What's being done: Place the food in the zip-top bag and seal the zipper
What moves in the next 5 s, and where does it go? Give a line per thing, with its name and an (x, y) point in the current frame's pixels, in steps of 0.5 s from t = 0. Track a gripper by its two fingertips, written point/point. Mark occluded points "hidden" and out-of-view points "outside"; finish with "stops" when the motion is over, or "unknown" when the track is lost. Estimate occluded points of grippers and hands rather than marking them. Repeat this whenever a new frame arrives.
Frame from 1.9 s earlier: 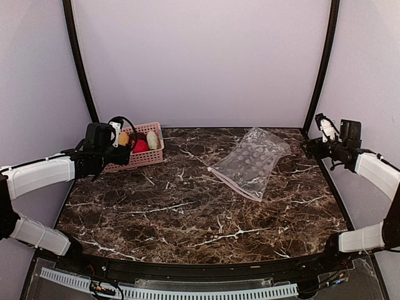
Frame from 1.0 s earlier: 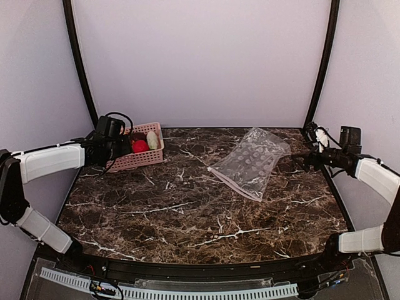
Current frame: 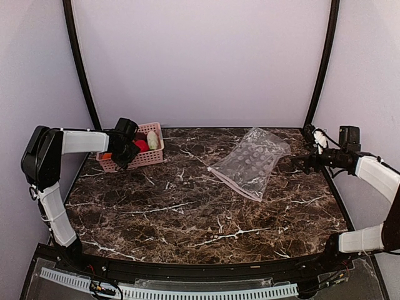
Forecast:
pink plastic basket: (132, 149) (135, 148) (145, 155) (154, 163) (160, 171) (165, 178) stops
clear zip-top bag: (251, 163) (251, 163) (251, 163) (251, 163) (251, 163) (251, 163) (251, 163) (251, 163) (253, 160) (254, 147) (247, 142)
yellow peach: hidden hidden hidden (152, 148) (167, 157) (182, 165) (185, 167) stops
bright red apple: (140, 148) (143, 149) (148, 159) (152, 169) (156, 177) (161, 186) stops
dark purple fruit: (138, 139) (144, 139) (155, 147) (165, 158) (173, 171) (181, 184) (183, 187) stops
white radish with green leaves: (152, 141) (157, 144) (164, 157) (168, 171) (169, 185) (170, 198) (171, 201) stops
robot's left gripper: (127, 164)/(135, 153) (129, 161)/(134, 155) (130, 166)/(134, 162) (130, 173)/(133, 172) (134, 176)/(134, 176) (142, 173)/(143, 173) (126, 170)/(140, 166) (112, 167)/(126, 162) (111, 171)/(125, 166) (119, 154)/(136, 147) (175, 139)/(192, 137)
robot's right gripper: (292, 160)/(304, 147) (290, 162)/(302, 149) (290, 163)/(301, 150) (288, 164)/(299, 150) (283, 163)/(293, 150) (248, 176)/(253, 165) (234, 187)/(240, 176) (231, 188)/(236, 176) (236, 183)/(238, 177) (247, 152)/(247, 151) (242, 141)/(242, 141)

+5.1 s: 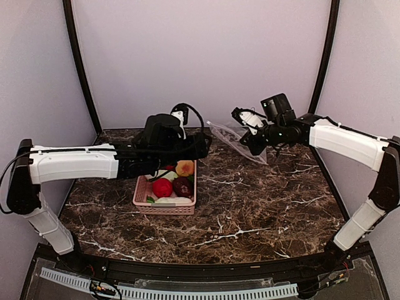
clear zip-top bag: (245, 141) (241, 142) (238, 143) (245, 137) (265, 111) (273, 110) (258, 138) (253, 147) stops
yellow peach: (185, 167) (185, 167) hidden hidden (185, 167) (185, 167) (185, 167) (185, 167) (185, 167) (183, 166) (180, 151)
robot's left gripper: (192, 141)/(210, 139) (220, 145)/(235, 138) (223, 157)/(223, 157) (225, 158)/(237, 153) (194, 132)/(213, 132) (157, 161)/(181, 165) (166, 167)/(187, 164) (176, 171)/(193, 165) (175, 172)/(190, 164) (177, 172)/(189, 165) (167, 155)/(180, 150)
robot's right gripper: (241, 142)/(241, 141) (235, 140)/(235, 140) (245, 131)/(245, 131) (254, 126)/(254, 126) (278, 99)/(278, 98) (270, 116)/(271, 116) (256, 142)/(256, 142) stops

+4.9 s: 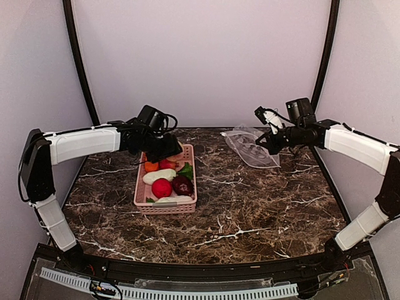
clear zip-top bag: (253, 148) (250, 144) (249, 144) (250, 146) (252, 146) (254, 142) (255, 139) (256, 141) (257, 143) (254, 146) (252, 146)
yellow peach: (174, 151) (215, 146) (236, 137) (236, 141) (244, 150) (258, 150) (264, 149) stops
robot's left gripper: (167, 156)/(181, 151) (204, 149)/(217, 149) (230, 142)/(241, 140) (228, 149)/(240, 144) (230, 144)/(245, 138) (233, 138)/(249, 134) (187, 139)/(207, 141) (159, 161)/(180, 165) (154, 175)/(175, 180) (150, 188)/(172, 190) (150, 188)/(169, 188)
robot's right gripper: (256, 142)/(257, 142) (252, 137)/(252, 137) (245, 137)/(246, 136) (245, 135)/(245, 135) (246, 131)/(246, 131) (251, 128)/(251, 128) (280, 102)/(280, 102) (296, 92)/(296, 92) (263, 132)/(264, 132) (258, 134)/(258, 134) (257, 135)/(257, 134)

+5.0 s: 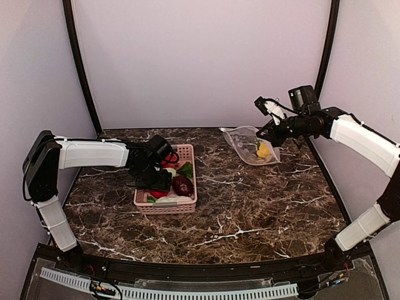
clear zip-top bag: (252, 146) (252, 147) (252, 146) (251, 142) (250, 141) (249, 141) (248, 141) (245, 142) (244, 146) stops
yellow peach: (263, 150) (262, 150) (262, 150) (256, 151) (256, 151) (257, 151) (259, 152) (257, 151) (252, 150) stops
bright red apple: (159, 188) (160, 187) (174, 148) (229, 129) (235, 134) (241, 142) (247, 151) (245, 152) stops
robot's left gripper: (150, 188)/(169, 188) (152, 187)/(169, 187) (164, 148)/(181, 147) (223, 129)/(236, 131) (231, 132)/(247, 132) (224, 132)/(248, 130) (214, 119)/(239, 121) (168, 149)/(193, 158) (153, 177)/(176, 177) (166, 188)/(186, 179) (168, 188)/(185, 177)
robot's right gripper: (257, 135)/(257, 134) (257, 136)/(257, 136) (257, 134)/(257, 134) (249, 128)/(249, 128) (248, 126)/(248, 126) (249, 123)/(249, 123) (250, 123)/(250, 122) (251, 134)/(251, 134) stops

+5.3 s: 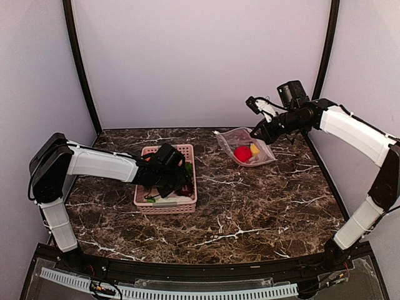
yellow peach: (252, 150) (253, 150) (254, 149) (254, 149) (254, 150) (254, 150) (254, 151) (255, 153) (257, 156) (262, 160) (262, 160)
dark purple fruit: (184, 187) (184, 184) (182, 182) (182, 183) (182, 184) (181, 176) (206, 150) (236, 128) (243, 141) (244, 159) (244, 159)
robot's left gripper: (173, 189)/(189, 179) (176, 186)/(188, 179) (172, 164)/(184, 158) (169, 182)/(189, 178) (173, 185)/(192, 183) (174, 181)/(188, 179) (185, 138)/(199, 137) (234, 129)/(247, 131) (232, 141)/(247, 141) (230, 130)/(253, 133) (197, 126)/(219, 131)
robot's right gripper: (251, 135)/(251, 135) (251, 136)/(251, 135) (252, 134)/(252, 134) (252, 134)/(253, 134) (253, 136)/(253, 136) (253, 136)/(253, 136) (253, 134)/(253, 134) (252, 132)/(252, 132) (250, 125)/(250, 124) stops

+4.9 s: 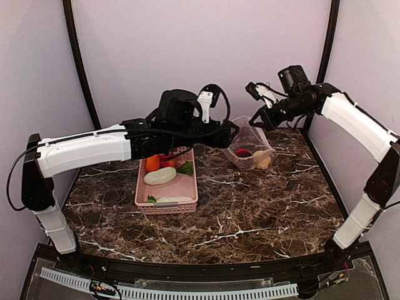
white radish with green leaves: (171, 201) (171, 201) (171, 201) (171, 201) (169, 202) (169, 201) (167, 195) (166, 193) stops
robot's left gripper: (216, 124)/(237, 130) (151, 155)/(172, 156) (159, 180)/(174, 188) (169, 187)/(179, 198) (169, 194)/(177, 204) (169, 193)/(176, 204) (164, 180)/(175, 190) (169, 178)/(177, 188) (166, 186)/(172, 196) (165, 185)/(171, 194) (167, 186)/(171, 192)
robot's right gripper: (250, 124)/(250, 124) (250, 127)/(251, 126) (250, 129)/(250, 129) (250, 131)/(250, 131) stops

